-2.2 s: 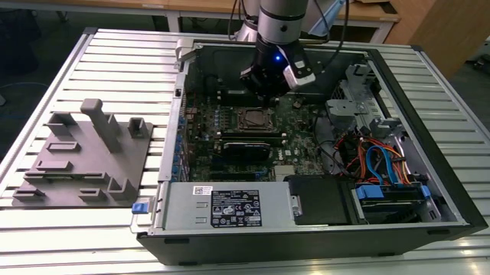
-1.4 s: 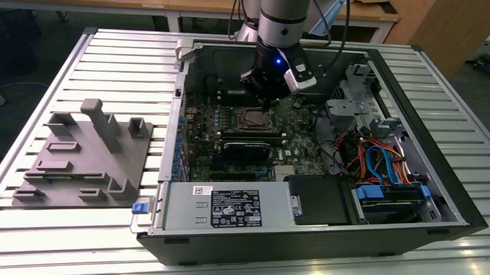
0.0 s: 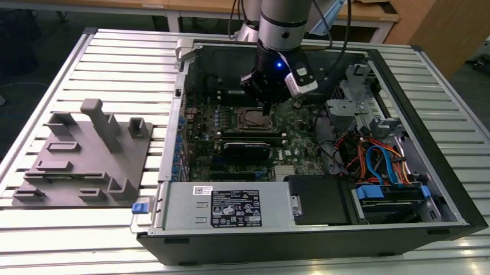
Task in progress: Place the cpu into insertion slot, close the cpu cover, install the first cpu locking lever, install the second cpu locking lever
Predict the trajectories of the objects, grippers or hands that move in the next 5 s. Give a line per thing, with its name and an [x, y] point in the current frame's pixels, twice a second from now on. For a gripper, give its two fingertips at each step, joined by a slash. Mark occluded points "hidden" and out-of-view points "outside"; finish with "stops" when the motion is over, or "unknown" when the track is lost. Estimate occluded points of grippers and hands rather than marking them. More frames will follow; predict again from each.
gripper: [265, 118]/[264, 118] [265, 118]/[264, 118] [265, 118]/[264, 118] [265, 120]/[265, 120] [266, 123]/[265, 123] [264, 125]/[264, 125] [261, 126]/[260, 126] [260, 127]/[259, 127] [258, 128]/[257, 128] [255, 129]/[255, 129] [251, 130]/[251, 130]

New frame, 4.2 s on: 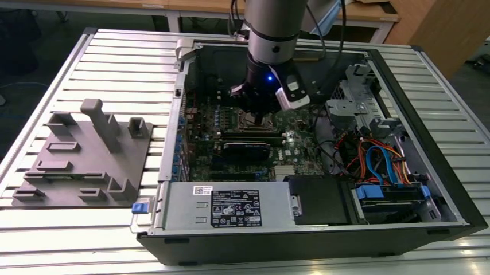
gripper: [257, 128]/[257, 128] [253, 130]/[253, 130] [251, 130]/[250, 130] [250, 131]/[249, 131] [249, 132]/[248, 132] [248, 134]/[248, 134] [245, 134]/[245, 134] [244, 134]/[243, 134] stops

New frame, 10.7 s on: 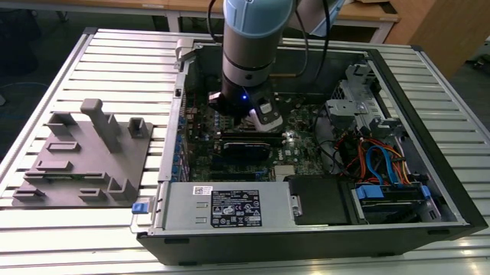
gripper: [237, 127]/[237, 127] [237, 125]/[237, 125] [237, 123]/[236, 123] [237, 118]/[237, 118] [242, 118]/[241, 118] [246, 118]/[246, 118] [248, 120]/[248, 120] [249, 123]/[248, 123] [248, 126]/[248, 126] [245, 128]/[245, 128] [242, 130]/[241, 130]

